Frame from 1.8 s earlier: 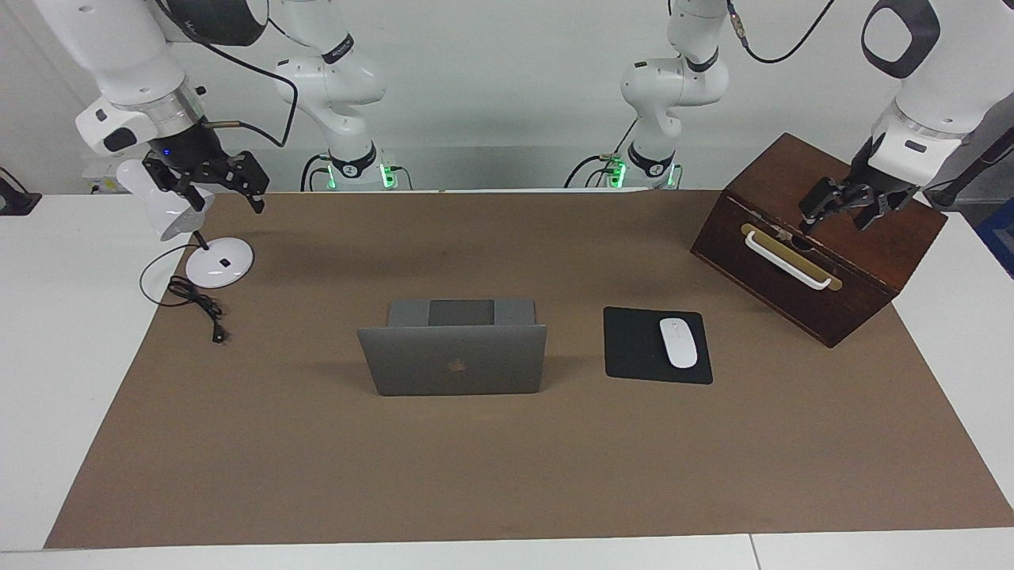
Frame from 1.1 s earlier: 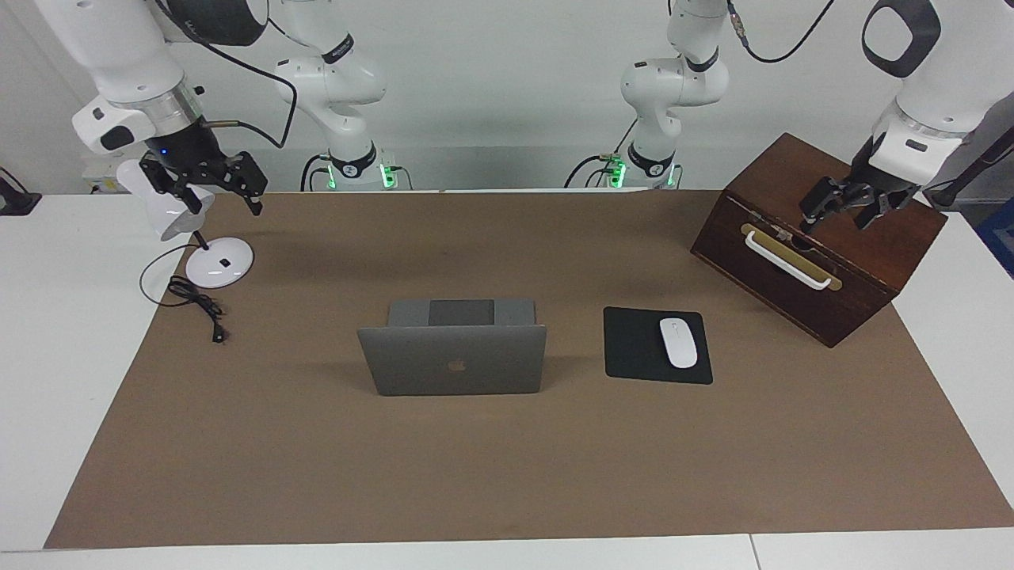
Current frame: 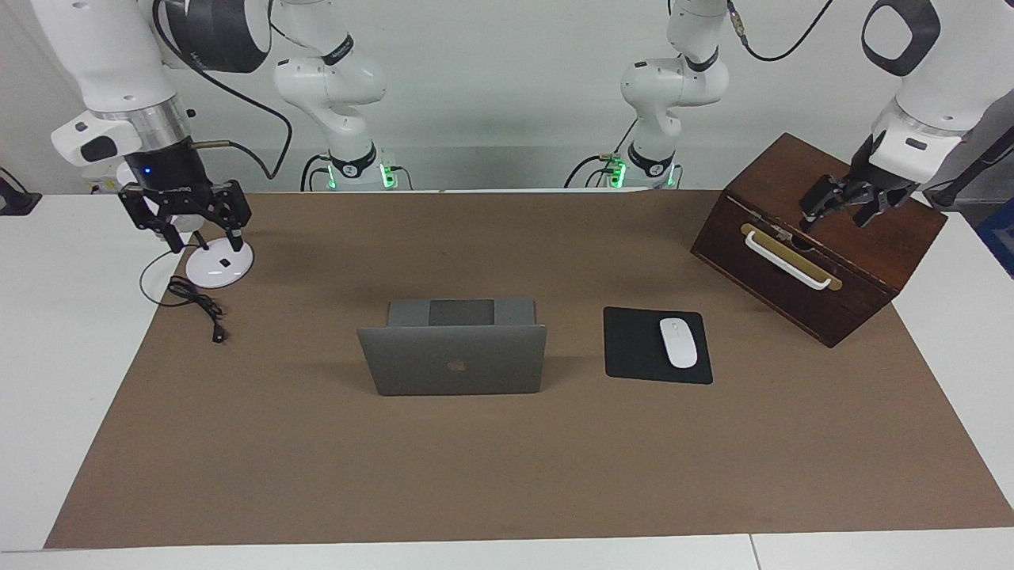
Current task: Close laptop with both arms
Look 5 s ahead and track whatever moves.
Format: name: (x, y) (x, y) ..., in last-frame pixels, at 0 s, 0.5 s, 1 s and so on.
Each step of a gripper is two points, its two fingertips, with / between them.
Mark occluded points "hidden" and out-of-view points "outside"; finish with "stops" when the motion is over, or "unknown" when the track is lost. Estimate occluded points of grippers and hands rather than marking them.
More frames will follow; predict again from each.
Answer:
robot's left gripper: (808, 227)/(857, 221) (813, 232)/(847, 226) (830, 233)/(830, 233) (838, 241)/(838, 240) (845, 260)/(846, 260) (807, 281)/(807, 281) (738, 286)/(738, 286) (682, 285)/(682, 285) (636, 281)/(636, 281) (597, 283)/(598, 283) (566, 285)/(566, 286)
robot's right gripper: (181, 251)/(236, 249) (210, 281)/(216, 280) (212, 284)/(212, 284) (202, 304)/(202, 304) (254, 335)/(255, 335) (322, 334)/(322, 334) (353, 340)/(353, 340) (389, 341)/(390, 341) (413, 342)/(414, 342) (422, 351)/(422, 351) (428, 349)/(428, 349)

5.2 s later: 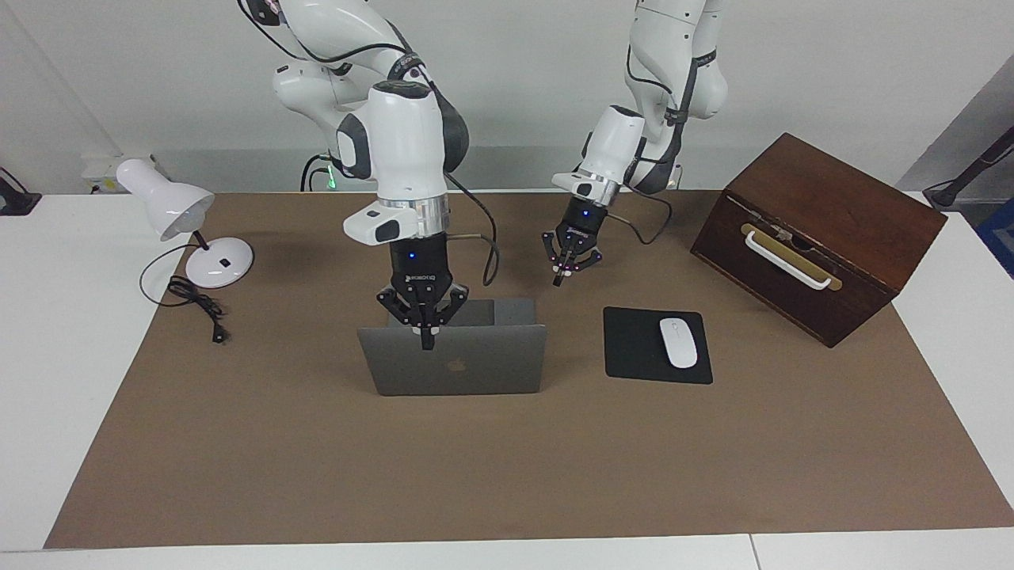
robot's left gripper: (557, 286)/(557, 286) (534, 297)/(535, 297) (526, 312)/(526, 312) stops
robot's right gripper: (428, 349)/(428, 349) (433, 347)/(434, 347) (445, 343)/(446, 343) (451, 346)/(452, 346) (453, 347)/(453, 347) (457, 356)/(458, 356) (458, 365)/(459, 365) (465, 355)/(466, 355) (469, 341)/(470, 341) (472, 332)/(472, 332) (472, 330)/(472, 330)

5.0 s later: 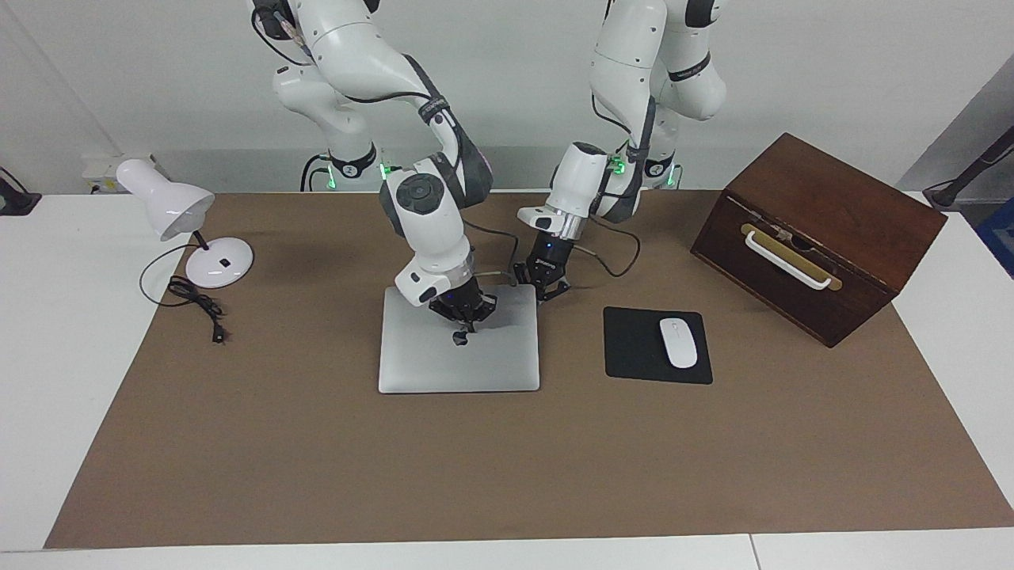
robot's left gripper: (528, 314)/(529, 314) (528, 314)/(529, 314) (528, 314)/(529, 314) (528, 314)/(529, 314) (530, 314)/(530, 314) (535, 315)/(535, 315) (539, 313)/(539, 313) (536, 300)/(537, 300) (540, 284)/(540, 285) (550, 283)/(551, 283) (571, 290)/(572, 290)
robot's right gripper: (472, 330)/(472, 330) (473, 330)/(473, 330) (470, 323)/(471, 323) (464, 319)/(464, 319) (380, 292)/(381, 292) (279, 249)/(280, 249) (227, 215)/(264, 214) (180, 195)/(237, 196) (185, 194)/(241, 195) (192, 199)/(249, 199) (179, 213)/(238, 211)

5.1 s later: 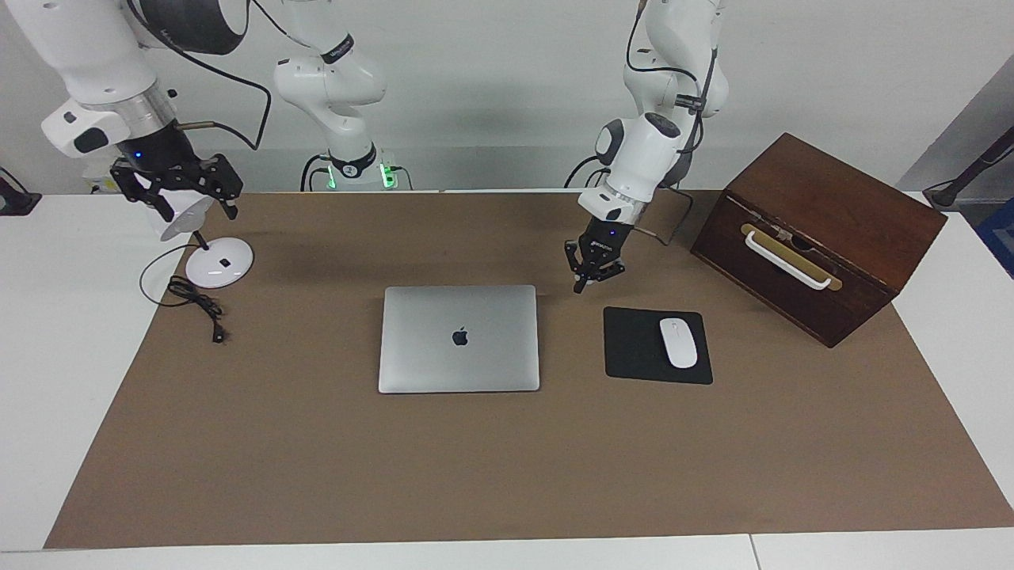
robot's left gripper: (578, 292)/(578, 292) (605, 300)/(606, 300) (640, 301)/(641, 301) (685, 291)/(686, 291) (736, 265)/(736, 266) (794, 240)/(794, 241) (796, 229)/(819, 229) (800, 230)/(850, 228) (799, 238)/(847, 233) stops

